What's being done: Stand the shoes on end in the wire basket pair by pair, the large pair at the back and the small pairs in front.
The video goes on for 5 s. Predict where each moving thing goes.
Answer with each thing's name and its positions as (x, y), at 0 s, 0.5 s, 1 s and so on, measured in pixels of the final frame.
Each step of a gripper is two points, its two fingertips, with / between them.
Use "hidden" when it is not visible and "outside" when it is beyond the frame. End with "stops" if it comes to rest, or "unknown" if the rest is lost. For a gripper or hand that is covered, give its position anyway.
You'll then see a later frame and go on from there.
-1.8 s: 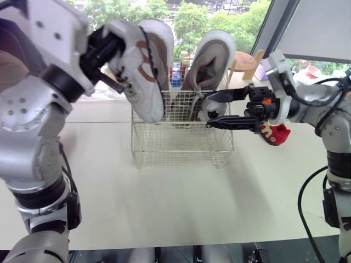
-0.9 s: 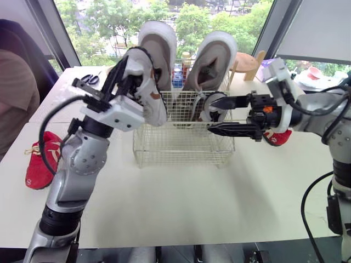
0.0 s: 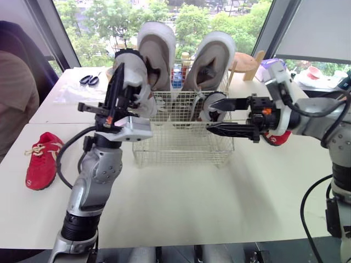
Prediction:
small white sneaker: (135, 85) (141, 94) (146, 103) (148, 111) stops
small red sneaker: (268, 127) (268, 127) (268, 127) (268, 127) (268, 127) (268, 126) (267, 126) (255, 103) (226, 48) (199, 11) (182, 18)
left gripper: (122, 63)/(137, 88) (130, 72)/(143, 93) (135, 83)/(149, 101) (131, 106)/(151, 122) (133, 134)/(152, 146) (167, 159)/(184, 172) (168, 168)/(186, 184) (159, 142)/(175, 157) (135, 60)/(146, 70) (122, 0)/(130, 5) (132, 0)/(141, 0)
right gripper: (210, 105)/(206, 128) (210, 107)/(206, 129) (210, 109)/(207, 131) (220, 105)/(216, 124) (265, 93)/(254, 102) (297, 120)/(275, 126) (284, 125)/(264, 131) (266, 106)/(247, 114) (239, 51)/(221, 65) (219, 12)/(199, 33) (218, 13)/(194, 42)

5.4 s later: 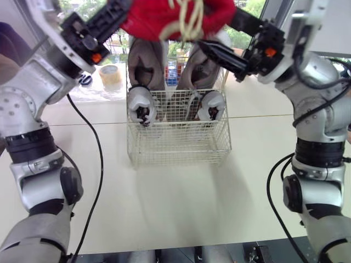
small red sneaker: (177, 15) (155, 4) (168, 19) (186, 21) (201, 27) (206, 68) (210, 109) (213, 133) stops
small red sneaker: hidden (38, 165) (38, 165) (38, 165) (38, 165) (38, 165) (38, 165) (38, 165) (38, 165) (37, 164) (42, 128)
left gripper: (127, 0)/(135, 0) (113, 0)/(118, 0) (132, 23)/(139, 18) (147, 64)/(156, 60) (150, 101)/(161, 99) (119, 108)/(135, 108) (89, 116)/(108, 117) (49, 121)/(71, 122) (40, 136)/(53, 140) (41, 135)/(55, 141) (37, 98)/(47, 102)
right gripper: (217, 11)/(196, 42) (216, 2)/(203, 18) (219, 0)/(205, 12) (239, 0)/(226, 6) (255, 6)/(245, 8) (241, 35)/(237, 46) (228, 63)/(230, 85) (226, 71)/(240, 105) (209, 99)/(225, 138) (206, 98)/(218, 137) (205, 93)/(216, 129)

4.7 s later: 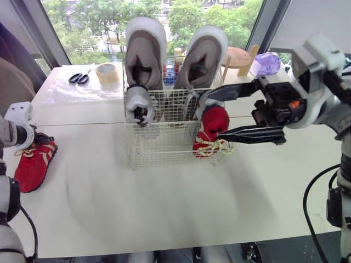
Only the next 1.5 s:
small red sneaker: (35, 163) (47, 105) (109, 102) (135, 114)
left gripper: (39, 134)/(54, 139) (36, 74)/(43, 77) (93, 79)/(101, 79) (127, 99)/(136, 100)
right gripper: (206, 96)/(217, 136) (204, 91)/(216, 125) (199, 87)/(208, 116) (208, 85)/(214, 114)

